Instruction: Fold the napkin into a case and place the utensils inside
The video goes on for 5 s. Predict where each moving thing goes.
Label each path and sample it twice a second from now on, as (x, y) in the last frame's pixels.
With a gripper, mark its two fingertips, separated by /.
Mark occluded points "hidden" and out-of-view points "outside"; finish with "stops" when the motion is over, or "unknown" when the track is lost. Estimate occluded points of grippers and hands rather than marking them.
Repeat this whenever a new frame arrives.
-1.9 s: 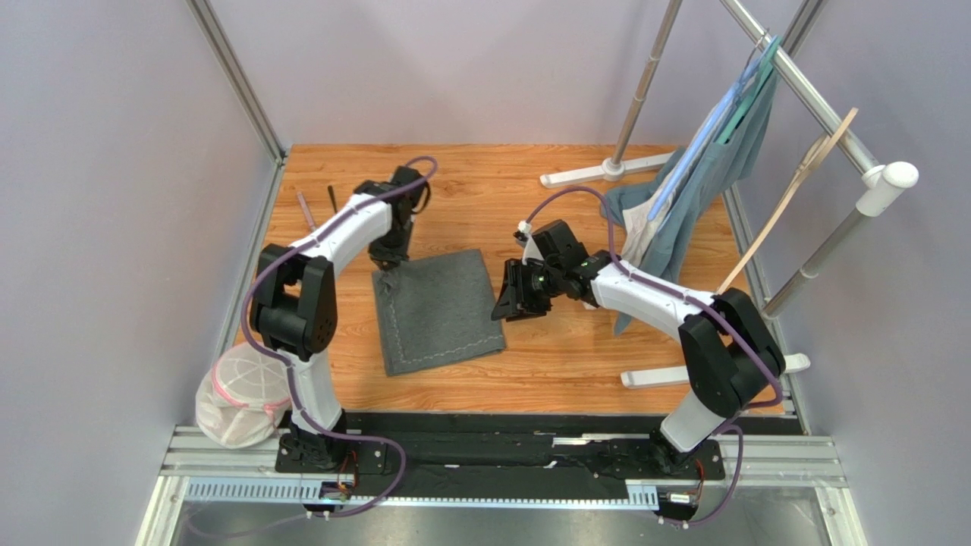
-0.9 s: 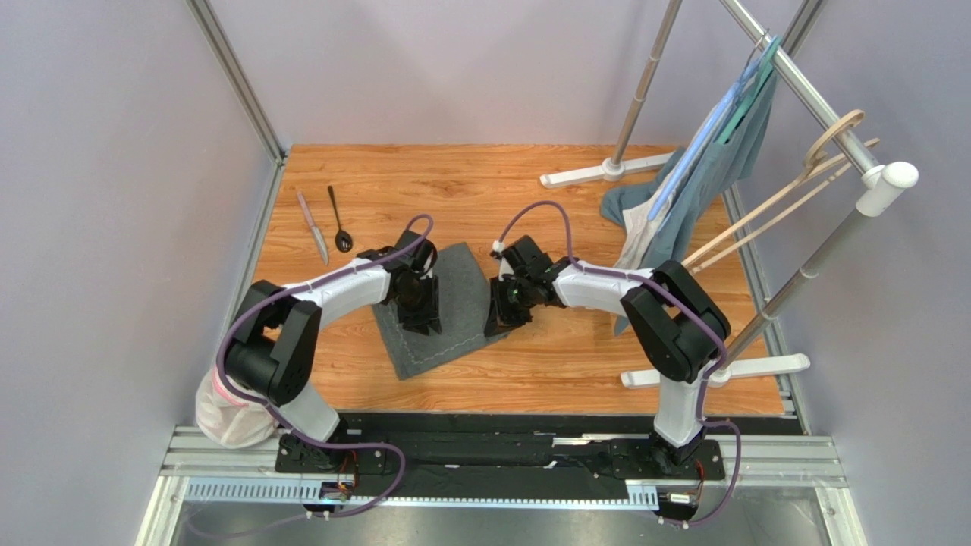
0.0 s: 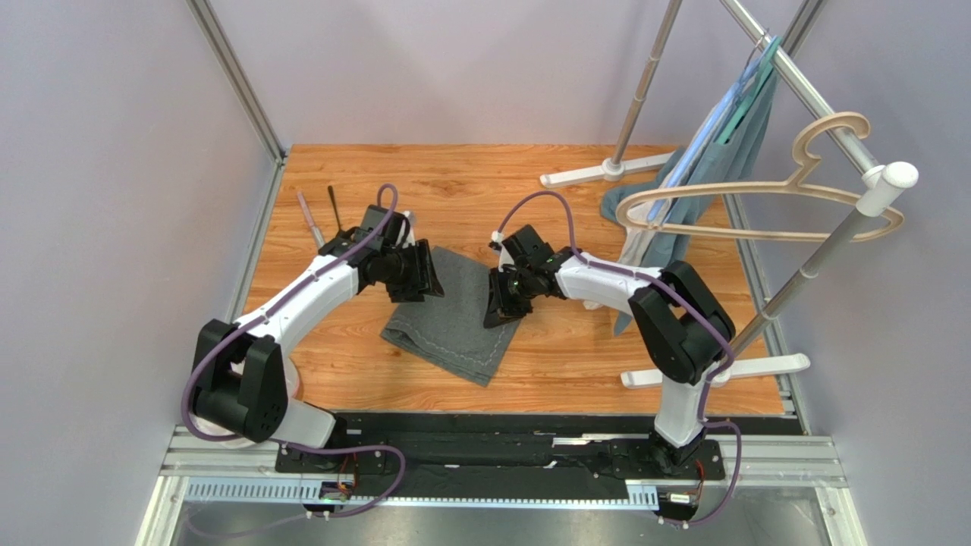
gray cloth napkin: (457, 317) (484, 296) stops
robot's left gripper: (424, 298)/(443, 293) (414, 300)/(434, 293) (429, 324)/(448, 317) (429, 328)/(447, 322) (432, 331)/(449, 326) (428, 333)/(450, 327) (423, 339)/(445, 333) (428, 336)/(438, 333) (428, 324)/(428, 324) (426, 337)/(426, 337) (426, 344)/(426, 344)
robot's right gripper: (487, 323)/(489, 323) (518, 277)/(531, 275) (536, 330)/(553, 336) (531, 326)/(544, 333) (533, 330)/(545, 337) (535, 332)/(540, 335) (537, 333)/(538, 334) (537, 333)/(537, 334) (540, 326)/(540, 326) (539, 335)/(540, 335) (538, 342)/(539, 342)

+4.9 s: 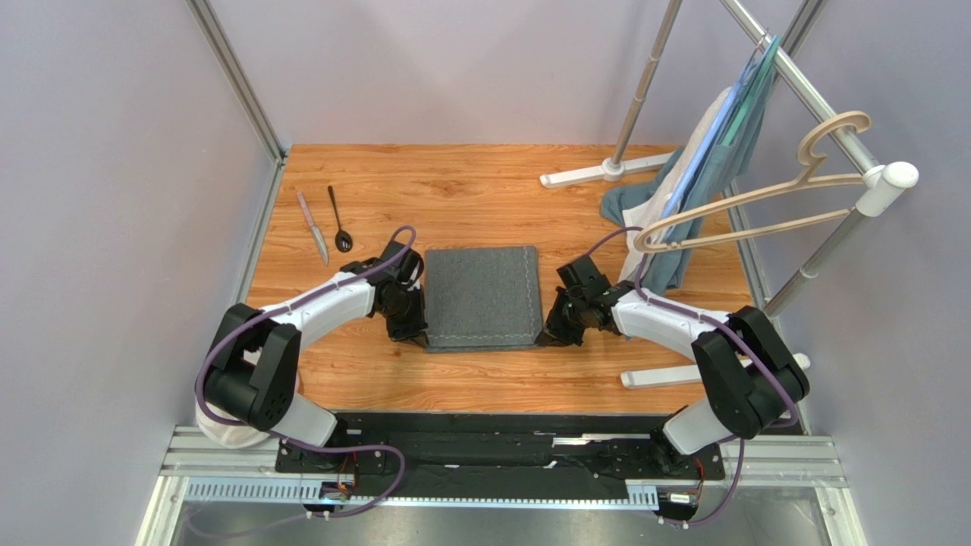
gray cloth napkin: (482, 300) (482, 300) (483, 300) (484, 300) (483, 314) (482, 323) (485, 322) (489, 320) stops
robot's left gripper: (426, 344)/(426, 344) (425, 344)/(425, 344) (412, 351)/(423, 349) (442, 320)/(442, 320) (440, 353)/(440, 353) (445, 329)/(446, 329) (435, 364)/(435, 364) (442, 313)/(445, 313) (434, 303)/(434, 303) (432, 295)/(433, 295) (426, 290)/(427, 290)
robot's right gripper: (538, 341)/(539, 341) (539, 342)/(539, 342) (537, 342)/(543, 344) (529, 316)/(537, 316) (541, 342)/(546, 342) (510, 289)/(525, 290) (503, 273)/(509, 276) (496, 265)/(506, 269) (431, 334)/(433, 334) (438, 359)/(440, 359) (444, 367)/(450, 368)

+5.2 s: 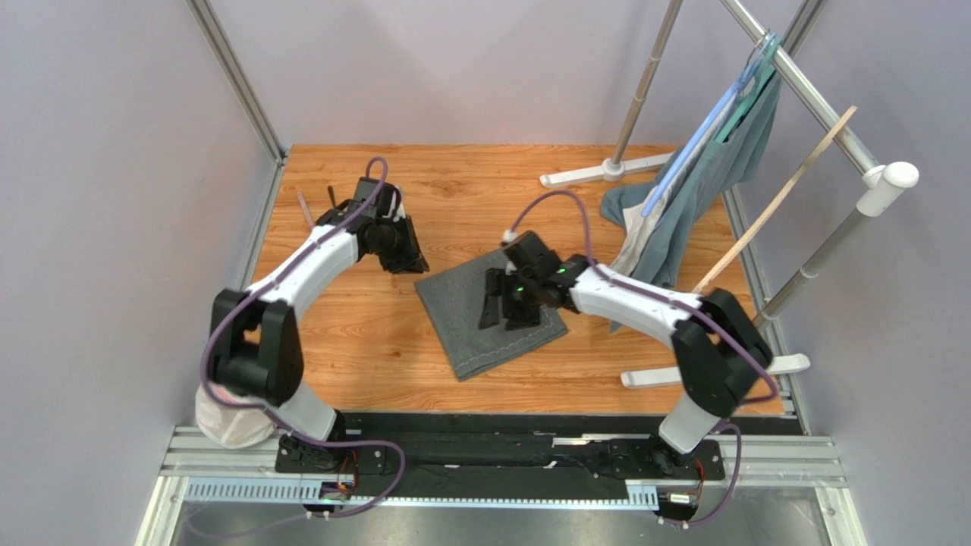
robot's left gripper: (425, 271)/(429, 270) (460, 342)/(466, 342) (455, 333)/(462, 333) (450, 332)/(459, 332) (419, 300)/(427, 297) (415, 296)/(423, 293) (422, 302)/(429, 298) (453, 338)/(456, 337) (457, 357)/(457, 357) (454, 369)/(454, 369) (455, 370)/(455, 370)
robot's right gripper: (482, 326)/(506, 328) (560, 320)/(580, 323) (558, 322)/(568, 323) (561, 321)/(562, 321) (506, 300)/(506, 300) (429, 279)/(430, 279) (431, 281)/(431, 281) (465, 274)/(465, 275) (469, 266)/(469, 267) (462, 268)/(463, 268) (448, 274)/(448, 274)

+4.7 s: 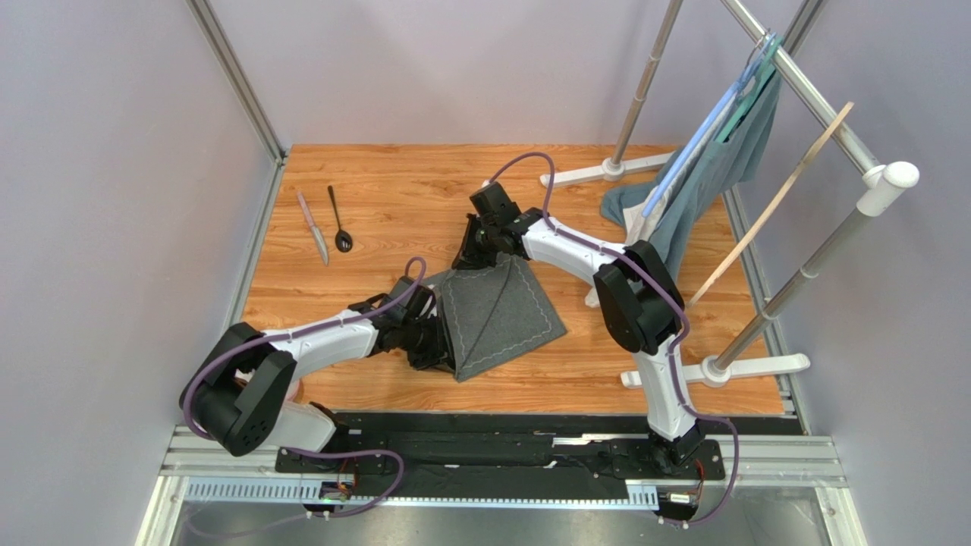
robot's left gripper: (455, 370)/(455, 370) (455, 370)/(455, 370) (450, 372)/(452, 371) (431, 322)/(441, 319) (432, 280)/(447, 275) (423, 277)/(439, 273) (430, 278)/(431, 278) (427, 278)/(427, 278) stops
robot's right gripper: (455, 266)/(455, 266) (443, 273)/(443, 273) (430, 272)/(439, 275) (480, 238)/(501, 242) (500, 252)/(508, 253) (498, 253)/(502, 254) (498, 252)/(501, 253) (504, 259)/(507, 260) (501, 252)/(504, 253) stops

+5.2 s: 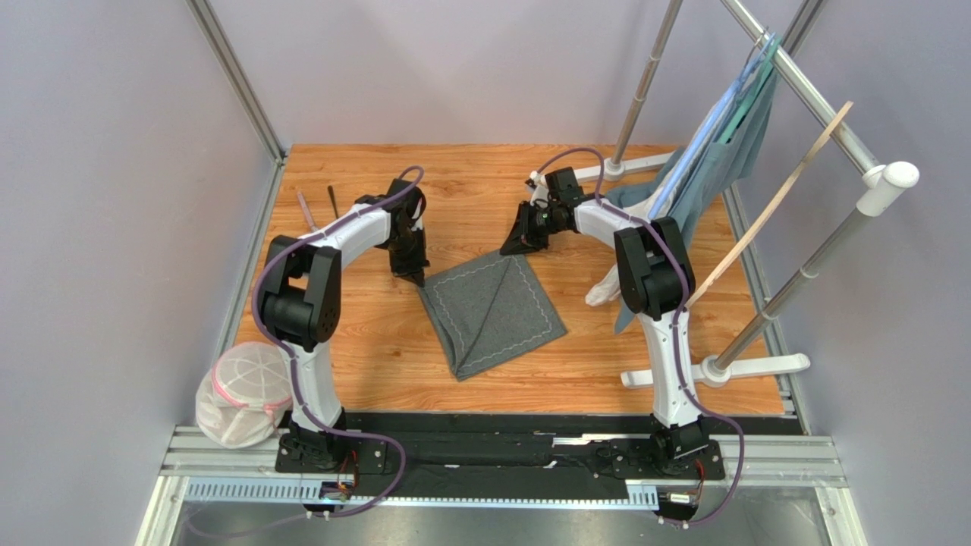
robot's left gripper: (422, 284)/(422, 284) (422, 284)/(422, 284) (419, 283)/(419, 283) (419, 284)/(419, 284) (419, 284)/(419, 284) (419, 284)/(419, 284) (414, 274)/(420, 273) (440, 296)/(442, 295) (469, 338)/(469, 338) (463, 357)/(471, 356) (412, 286)/(439, 275)
robot's right gripper: (504, 251)/(506, 252) (475, 263)/(484, 264) (446, 323)/(453, 324) (453, 352)/(458, 352) (443, 345)/(447, 345) (458, 372)/(462, 372) (444, 357)/(448, 357) (471, 295)/(477, 296) (490, 253)/(494, 255) (491, 249)/(498, 252) (477, 277)/(506, 272)

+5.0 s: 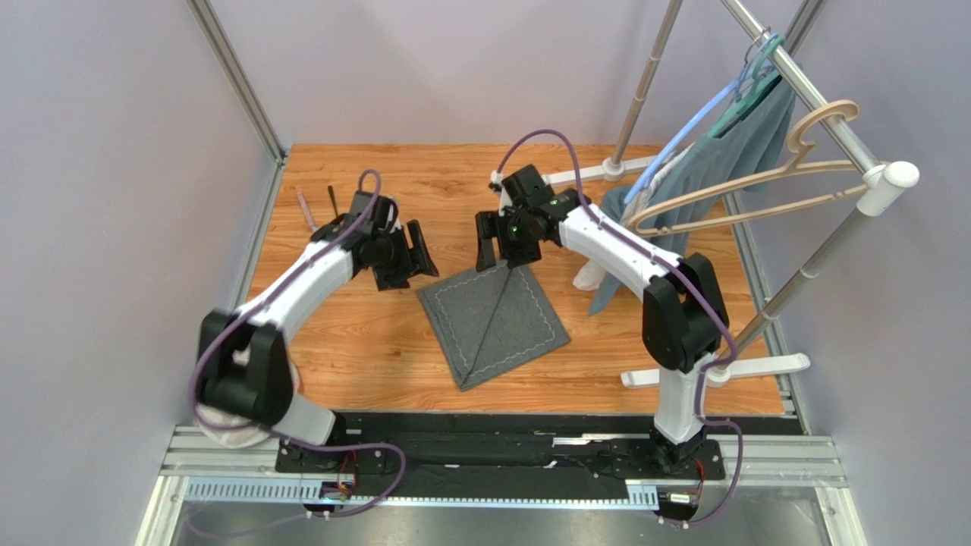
gray cloth napkin: (493, 320) (493, 320) (493, 320) (493, 320) (493, 320) (492, 319) (447, 329) (384, 330) (408, 333) (439, 328) (442, 328)
robot's left gripper: (411, 286)/(438, 274) (415, 298)/(439, 288) (421, 299)/(434, 293) (424, 297)/(432, 293) (425, 296)/(431, 293) (427, 294)/(427, 294) (410, 274)/(410, 274) (344, 224)/(344, 224) (455, 271)/(455, 271) (480, 257)/(494, 252) (459, 259)/(476, 257)
robot's right gripper: (479, 270)/(507, 267) (466, 361)/(494, 343) (452, 383)/(470, 368) (445, 373)/(462, 356) (453, 381)/(463, 370) (460, 373)/(460, 372) (429, 367)/(430, 366) (356, 339)/(356, 339) (455, 354)/(456, 354) (485, 363)/(490, 363) (504, 309)/(529, 310)

